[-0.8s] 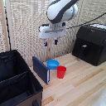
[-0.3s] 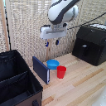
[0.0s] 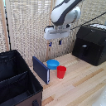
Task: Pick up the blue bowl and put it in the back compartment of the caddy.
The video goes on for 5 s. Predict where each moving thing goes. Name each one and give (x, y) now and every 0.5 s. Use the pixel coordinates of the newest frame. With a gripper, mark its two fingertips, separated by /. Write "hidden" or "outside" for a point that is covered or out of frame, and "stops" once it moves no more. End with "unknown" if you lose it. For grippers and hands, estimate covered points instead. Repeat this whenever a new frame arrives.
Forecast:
blue bowl: (53, 64) (53, 64) (53, 64) (53, 64) (53, 64) (53, 64) (53, 64) (52, 61) (52, 52) (50, 43) (43, 34)
gripper: (59, 44)/(51, 45) (65, 46)/(57, 47) (65, 51)/(57, 52) (64, 56)/(57, 58) (63, 61)/(56, 62) (62, 63)/(55, 65) (59, 64)/(56, 65) (58, 61)/(57, 61) (58, 51)/(57, 51) (55, 43)/(55, 43) (49, 35)/(49, 35)

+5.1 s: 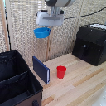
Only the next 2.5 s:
blue bowl: (42, 33) (30, 35) (18, 37) (6, 42) (2, 56) (5, 74)
gripper: (48, 33)/(47, 33) (38, 27)/(38, 27) (26, 29)/(26, 29) (15, 42)/(14, 42) (9, 57)/(9, 57) (9, 61)/(9, 61)

